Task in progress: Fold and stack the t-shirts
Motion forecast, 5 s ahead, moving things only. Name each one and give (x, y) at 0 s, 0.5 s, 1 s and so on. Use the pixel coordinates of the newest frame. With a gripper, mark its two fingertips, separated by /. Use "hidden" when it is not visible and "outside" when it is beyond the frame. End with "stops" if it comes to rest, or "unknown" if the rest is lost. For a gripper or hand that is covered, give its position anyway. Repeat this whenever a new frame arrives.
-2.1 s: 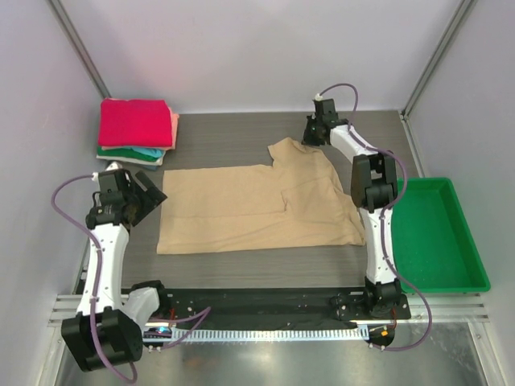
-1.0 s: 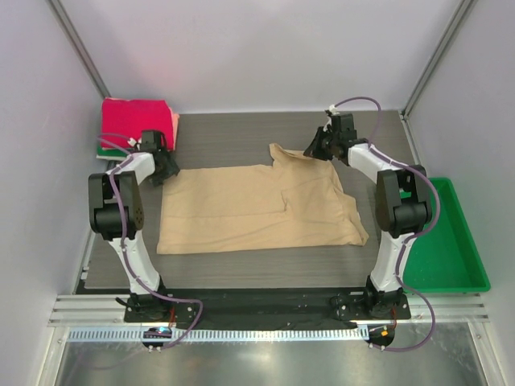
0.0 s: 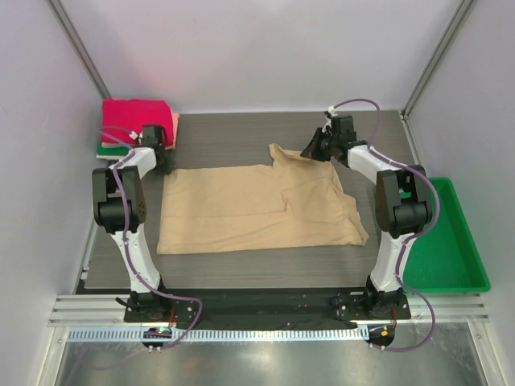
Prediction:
tan t-shirt: (262, 205) (262, 205) (262, 205) (262, 211) (262, 216) (262, 217) (262, 217) (262, 212) (256, 203) (248, 193) (242, 186)
robot's left gripper: (169, 172)/(169, 172) (166, 172)/(166, 172) (163, 173)/(163, 173) (160, 188)/(160, 188) (157, 188)/(157, 188) (143, 187)/(147, 183) (141, 184)/(157, 171) (184, 214)/(200, 206) (209, 232)/(223, 225) (273, 261)/(288, 258) (224, 232)/(247, 229)
robot's right gripper: (302, 155)/(302, 155) (301, 152)/(301, 152) (306, 151)/(306, 151) (327, 176)/(327, 176) (342, 191)/(342, 191) (356, 211)/(356, 211) (342, 207)/(355, 220) (315, 209)/(331, 223) (295, 135)/(309, 146) (260, 134)/(275, 139) (262, 136)/(282, 140)

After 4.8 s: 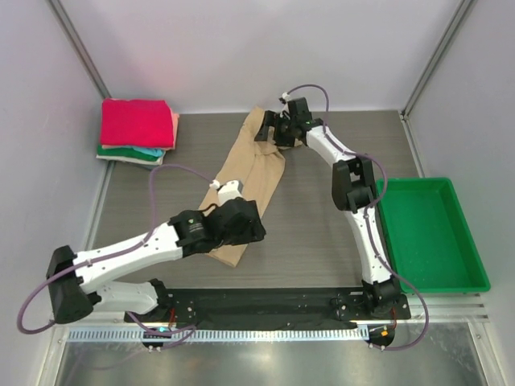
tan t-shirt: (242, 186) (242, 186) (242, 186) (243, 185) (247, 188) (251, 195) stops
robot's left gripper: (245, 234)/(264, 230) (197, 229)/(219, 221) (187, 228)/(207, 217) (183, 236)/(199, 226) (204, 240)/(204, 239) (216, 260)/(229, 250) (205, 254)/(223, 245) (204, 260)/(222, 253) (206, 264)/(223, 256) (212, 266)/(228, 259) (222, 274)/(231, 271)
robot's right gripper: (255, 140)/(274, 144) (282, 143)/(305, 149) (287, 165)/(309, 171) (288, 142)/(307, 151) (285, 128)/(289, 130) (274, 116)/(290, 123) (286, 167)/(309, 175) (274, 259)/(292, 261) (267, 276)/(274, 277) (280, 277)/(280, 277) (283, 277)/(283, 277)

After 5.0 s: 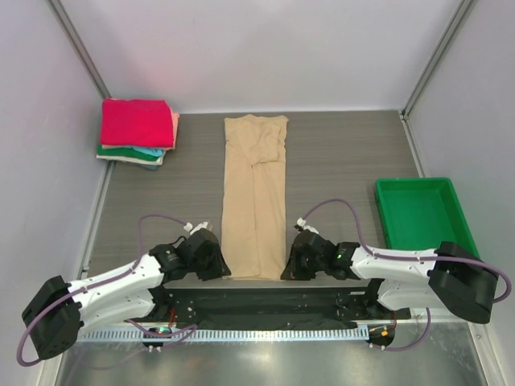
tan t-shirt: (254, 196) (258, 198) (258, 180) (257, 175) (257, 169) stops
robot's left gripper: (223, 274)/(229, 271) (230, 273)/(230, 273) (237, 233)/(237, 233) (231, 184)/(231, 184) (231, 174)/(231, 174) (220, 157)/(232, 153) (208, 207)/(222, 203) (214, 233)/(227, 227) (221, 229)/(234, 223) (223, 216)/(235, 209) (224, 215)/(232, 211)
robot's right gripper: (283, 277)/(283, 277) (293, 279)/(293, 279) (292, 221)/(292, 221) (290, 180)/(290, 180) (287, 170)/(287, 170) (279, 143)/(294, 148) (291, 190)/(307, 195) (285, 214)/(300, 219) (282, 213)/(296, 218) (285, 210)/(289, 211) (286, 210)/(287, 211)

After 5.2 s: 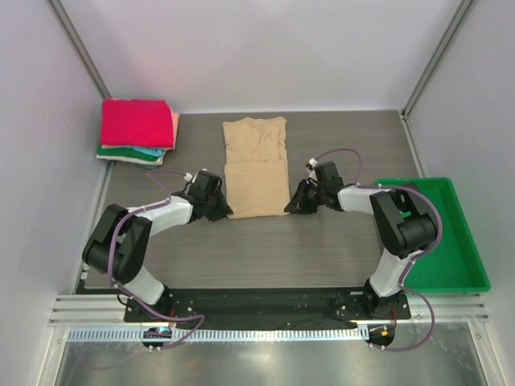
tan t-shirt: (257, 167) (257, 167) (258, 173) (261, 190) (265, 209) (262, 195) (264, 192) (261, 187) (257, 183) stops
robot's left gripper: (226, 214)/(231, 211) (230, 213)/(230, 213) (232, 215)/(232, 215) (242, 237)/(242, 237) (247, 253)/(247, 253) (233, 208)/(233, 208) (228, 180)/(228, 180) (224, 172)/(224, 172) (203, 168)/(222, 158) (209, 192)/(227, 181) (220, 180)/(231, 168)
robot's right gripper: (286, 210)/(287, 211) (285, 210)/(286, 211) (286, 212)/(287, 212) (300, 223)/(301, 224) (309, 233)/(310, 234) (299, 183)/(300, 183) (291, 159)/(292, 159) (285, 154)/(286, 155) (279, 141)/(293, 148) (294, 156)/(310, 163) (295, 170)/(311, 176)

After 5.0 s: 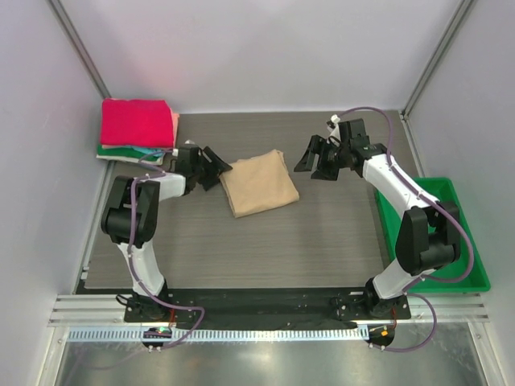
tan t-shirt: (257, 183) (259, 183) (211, 163) (177, 132) (159, 112) (150, 112) (145, 111) (140, 112) (137, 112) stops
robot's left gripper: (220, 180)/(231, 168) (228, 175)/(228, 175) (203, 136)/(203, 136) (169, 100)/(169, 100) (147, 79)/(148, 79) (141, 77)/(141, 77) (131, 79)/(132, 79) (113, 79)/(113, 79) (110, 86)/(110, 86) (86, 95)/(108, 85) (78, 88)/(105, 75)
robot's right gripper: (295, 170)/(311, 176) (294, 172)/(310, 179) (293, 169)/(308, 175) (292, 169)/(306, 175) (291, 169)/(305, 175) (289, 170)/(303, 177) (282, 178)/(296, 184) (278, 185)/(292, 191) (277, 191)/(291, 197) (275, 192)/(289, 198) (271, 195)/(286, 200)

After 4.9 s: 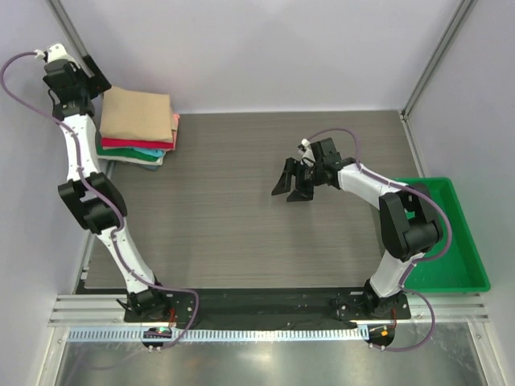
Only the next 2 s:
robot's left gripper: (79, 90)/(105, 77) (87, 111)/(116, 96) (115, 203)/(139, 185) (145, 208)/(170, 197) (152, 199)/(178, 193)
robot's right gripper: (272, 194)/(287, 200) (270, 193)/(285, 198) (272, 193)/(288, 194) (280, 197)/(297, 199) (284, 195)/(301, 197)

